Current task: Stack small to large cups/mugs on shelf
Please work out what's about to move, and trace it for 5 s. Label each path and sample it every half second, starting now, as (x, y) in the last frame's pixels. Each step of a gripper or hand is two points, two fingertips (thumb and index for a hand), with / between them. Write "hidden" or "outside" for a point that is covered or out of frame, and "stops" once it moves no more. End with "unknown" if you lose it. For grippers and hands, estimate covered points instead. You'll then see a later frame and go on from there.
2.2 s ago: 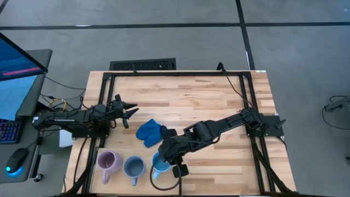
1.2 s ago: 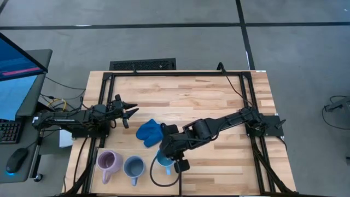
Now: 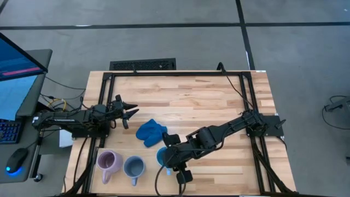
robot's right gripper: (168, 167)/(167, 162) (166, 163)/(165, 158) (168, 166)/(167, 161) (168, 166)/(167, 161) (168, 163)/(166, 158) (169, 168)/(167, 163) (167, 167)/(166, 162) (167, 163)/(166, 158) (170, 148)/(169, 143) (181, 123)/(180, 118) (194, 102)/(194, 100)

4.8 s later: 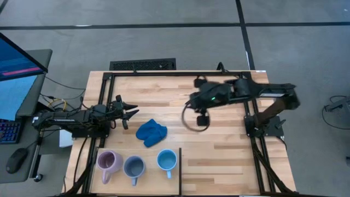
robot's left gripper: (138, 106)/(139, 110) (138, 106)/(139, 109) (137, 104)/(139, 108) (135, 99)/(137, 103) (135, 99)/(137, 103) (137, 103)/(138, 106) (136, 101)/(138, 105) (135, 99)/(137, 103) (133, 98)/(134, 101) stops
robot's right gripper: (185, 109)/(185, 105) (205, 97)/(205, 95) (213, 90)/(213, 88) (217, 84)/(218, 82) (218, 86)/(218, 85) (218, 89)/(219, 87) (221, 90)/(221, 89) (225, 93)/(225, 93) (225, 96)/(225, 95) stops

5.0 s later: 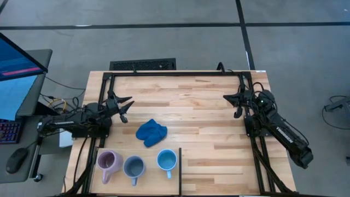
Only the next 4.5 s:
human hand: outside outside outside outside outside outside outside (0, 190)/(6, 177) (4, 165)/(14, 153) (2, 166)/(11, 156)

